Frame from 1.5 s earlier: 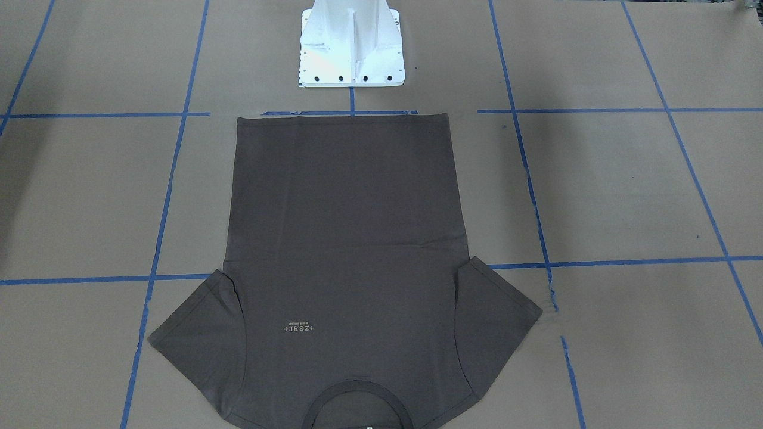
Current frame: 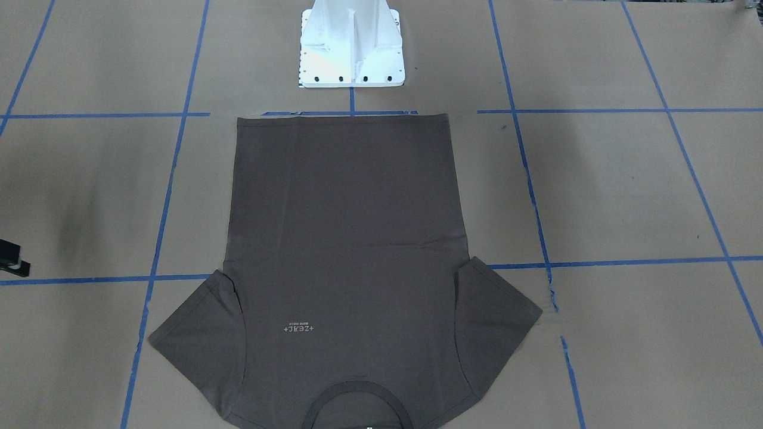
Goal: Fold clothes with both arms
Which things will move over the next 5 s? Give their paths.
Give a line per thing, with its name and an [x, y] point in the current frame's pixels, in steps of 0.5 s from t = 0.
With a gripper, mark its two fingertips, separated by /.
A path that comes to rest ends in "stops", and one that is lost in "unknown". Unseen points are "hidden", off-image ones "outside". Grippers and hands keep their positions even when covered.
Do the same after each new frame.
robot's left gripper: outside outside outside outside outside outside outside outside outside outside [714, 241]/[662, 234]
robot's right gripper: [27, 272]/outside [133, 315]/[84, 324] [172, 328]/[124, 335] [181, 335]/[133, 341] [181, 334]/[137, 339] [174, 337]/[152, 339] [175, 338]/[174, 339] [231, 335]/[230, 335] [299, 326]/[298, 327] [318, 318]/[288, 330] [306, 282]/[255, 291]

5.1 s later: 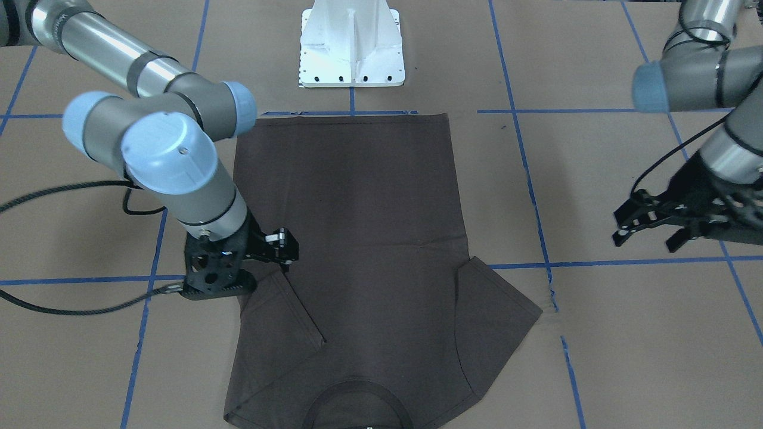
robot's left gripper: [669, 249]/[619, 243] [580, 295]/[538, 296] [556, 309]/[515, 312] [550, 313]/[510, 318] [552, 313]/[514, 317] [545, 316]/[520, 319] [533, 317]/[524, 318] [508, 310]/[507, 310] [433, 323]/[432, 323] [409, 325]/[408, 325] [408, 317]/[382, 324]
robot's right gripper: [285, 268]/[233, 275] [190, 227]/[131, 235] [180, 220]/[122, 229] [181, 220]/[123, 228] [182, 220]/[124, 228] [182, 220]/[124, 228] [182, 220]/[124, 228] [182, 219]/[124, 228] [178, 217]/[121, 224] stops

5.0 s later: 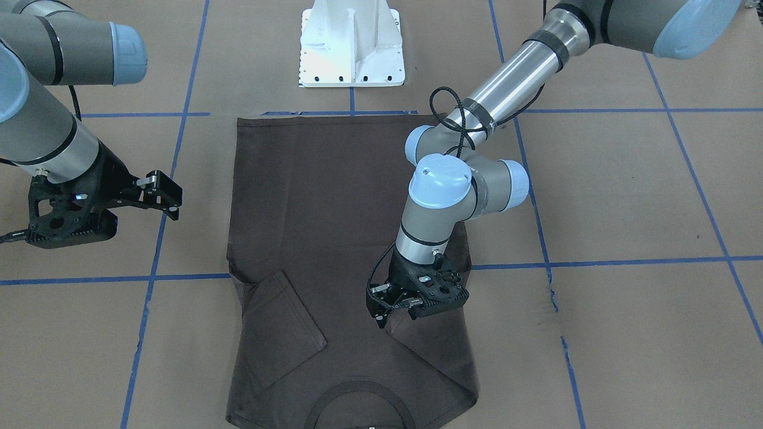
robot's left gripper: [408, 318]/[383, 324] [436, 277]/[395, 280] [506, 201]/[462, 195] [522, 157]/[475, 150] [522, 156]/[474, 148] [521, 155]/[473, 148] [520, 154]/[472, 147] [520, 154]/[472, 147] [520, 154]/[472, 146] [516, 134]/[472, 132] [463, 99]/[429, 107]
robot's right gripper: [176, 216]/[119, 224] [200, 195]/[148, 199] [236, 157]/[194, 156] [262, 131]/[225, 130] [262, 124]/[227, 122] [261, 125]/[226, 122] [259, 125]/[226, 123] [251, 127]/[235, 126] [246, 123]/[245, 123] [255, 111]/[254, 111] [257, 104]/[256, 105]

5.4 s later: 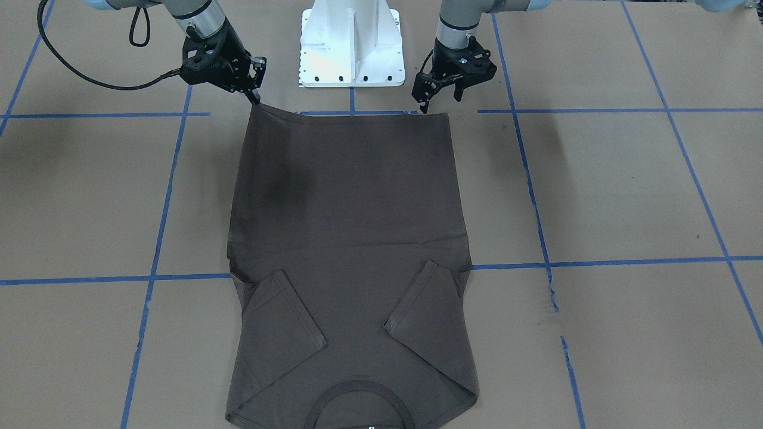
dark brown T-shirt: [351, 279] [351, 279] [351, 279] [351, 279] [351, 278] [351, 273] [348, 240] [344, 209] [345, 215] [344, 230] [343, 249]
robot's left gripper: [455, 102]/[424, 112] [456, 108]/[427, 119] [453, 110]/[426, 120] [448, 115]/[432, 121] [440, 116]/[435, 118] [434, 105]/[434, 105] [440, 76]/[440, 76] [439, 36]/[439, 36] [436, 58]/[436, 58] [435, 118]/[434, 118] [458, 193]/[457, 193]
robot's right gripper: [258, 103]/[257, 103] [259, 101]/[258, 102] [258, 102]/[257, 102] [258, 101]/[257, 101] [258, 101]/[257, 101] [254, 97]/[253, 97] [250, 62]/[248, 62] [252, 29]/[251, 29] [256, 100]/[255, 101] [257, 188]/[256, 188] [238, 241]/[237, 242]

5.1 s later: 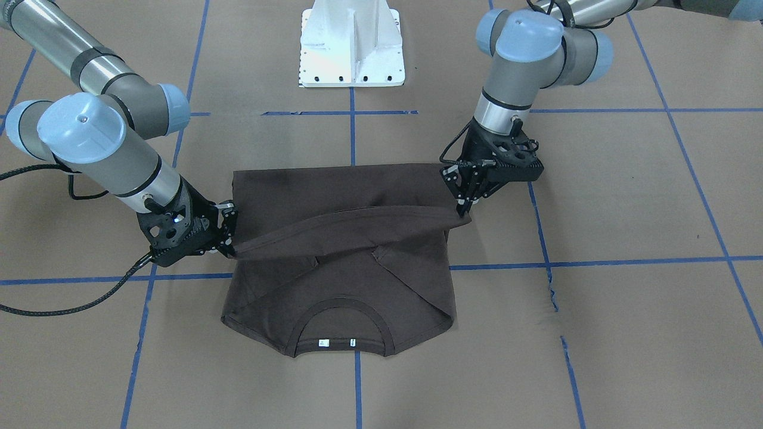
robot's left gripper: [461, 210]/[461, 210] [483, 266]/[482, 266] [481, 289]/[480, 289] [467, 298]/[466, 298] [462, 304]/[462, 304] [474, 302]/[450, 304] [491, 281]/[445, 283] [490, 265]/[443, 267] [487, 261]/[441, 263] stops
robot's right gripper: [233, 251]/[232, 252] [207, 294]/[206, 294] [201, 314]/[200, 314] [205, 315]/[204, 316] [205, 313]/[204, 314] [229, 299]/[203, 310] [270, 232]/[228, 248] [256, 196]/[216, 209] [255, 190]/[220, 201] [254, 189]/[235, 196] [243, 189]/[242, 189]

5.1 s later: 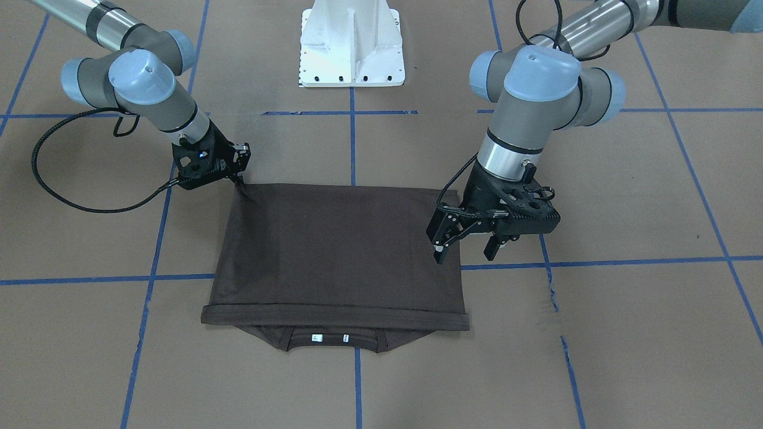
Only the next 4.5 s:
dark brown T-shirt: [339, 263] [323, 227] [307, 190] [299, 172] [299, 172] [299, 172] [299, 172] [301, 175] [323, 195] [342, 213]
robot's left gripper: [485, 259]/[439, 261] [484, 254]/[437, 255] [483, 237]/[436, 236] [462, 207]/[422, 209] [426, 164]/[393, 171] [426, 165]/[397, 174] [423, 173]/[412, 177] [420, 179]/[419, 179] [436, 202]/[435, 202] [451, 278]/[450, 278]
robot's right gripper: [241, 182]/[240, 182] [252, 104]/[251, 104] [268, 51]/[257, 56] [282, 58]/[247, 74] [281, 80]/[243, 98] [283, 82]/[244, 101] [283, 82]/[245, 101] [283, 84]/[245, 103] [284, 84]/[246, 102] [289, 85]/[251, 104]

